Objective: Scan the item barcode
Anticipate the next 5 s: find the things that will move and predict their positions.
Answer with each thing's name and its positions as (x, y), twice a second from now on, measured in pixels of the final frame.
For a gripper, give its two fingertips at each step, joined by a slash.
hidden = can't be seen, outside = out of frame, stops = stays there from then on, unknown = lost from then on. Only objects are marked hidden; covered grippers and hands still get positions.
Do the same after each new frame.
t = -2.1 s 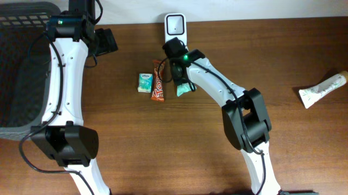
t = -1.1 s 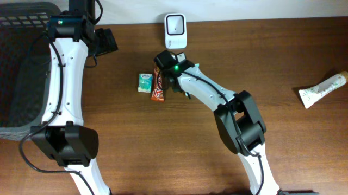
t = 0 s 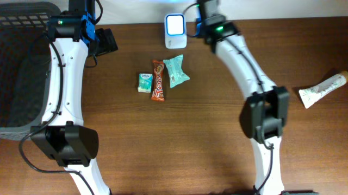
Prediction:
teal wipes packet: (176, 71) (186, 72) (221, 68) (296, 70) (310, 76) stops
red candy bar: (158, 81) (158, 81) (158, 81) (158, 81) (158, 81) (163, 77) (172, 72) hidden (294, 60) (324, 82) (318, 86)
robot's right gripper: (212, 23)/(213, 23) (168, 69)/(183, 68) (222, 61)/(222, 61) (304, 71)/(328, 81) (205, 56)/(225, 60) (152, 84)/(164, 84) (171, 79)/(171, 79) (183, 34)/(183, 34) (288, 52)/(288, 52) (316, 70)/(333, 83) (198, 48)/(217, 54)

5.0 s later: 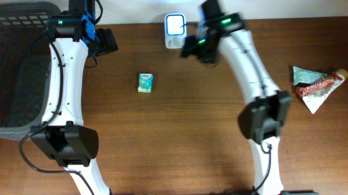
small green tissue pack: (145, 83) (145, 83) (172, 82) (195, 83) (200, 84) (191, 84) (198, 87) (208, 89) stops
robot's right gripper: (198, 48)/(217, 54) (140, 83)/(154, 85) (160, 87)/(160, 87) (205, 78)/(220, 77) (196, 91)/(204, 88) (192, 76)/(192, 76) (223, 74)/(235, 76) (250, 57)/(284, 58) (248, 64)/(281, 63) (227, 51)/(256, 54) (219, 80)/(231, 81)

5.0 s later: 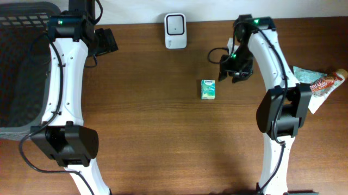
small green tissue pack: (208, 89) hidden hidden hidden (326, 82) (327, 85) hidden (328, 87) stops
robot's right gripper: (219, 80)/(231, 81) (206, 91)/(210, 92) (195, 17)/(195, 17) (209, 26)/(209, 25) (330, 76)/(331, 77) (318, 69)/(331, 81) (275, 94)/(308, 108) (258, 110)/(292, 119) (251, 115)/(285, 119) (256, 120)/(286, 120) (251, 116)/(282, 113)

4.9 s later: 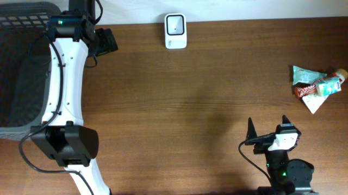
robot's left gripper: (82, 56)/(110, 47) (82, 56)/(110, 47) (82, 56)/(110, 47) (82, 56)/(110, 47) (107, 51)/(137, 51) (114, 103)/(143, 113) (103, 113)/(133, 119) (92, 120)/(123, 122) (90, 124)/(119, 123) (85, 125)/(114, 123) (85, 125)/(114, 123)

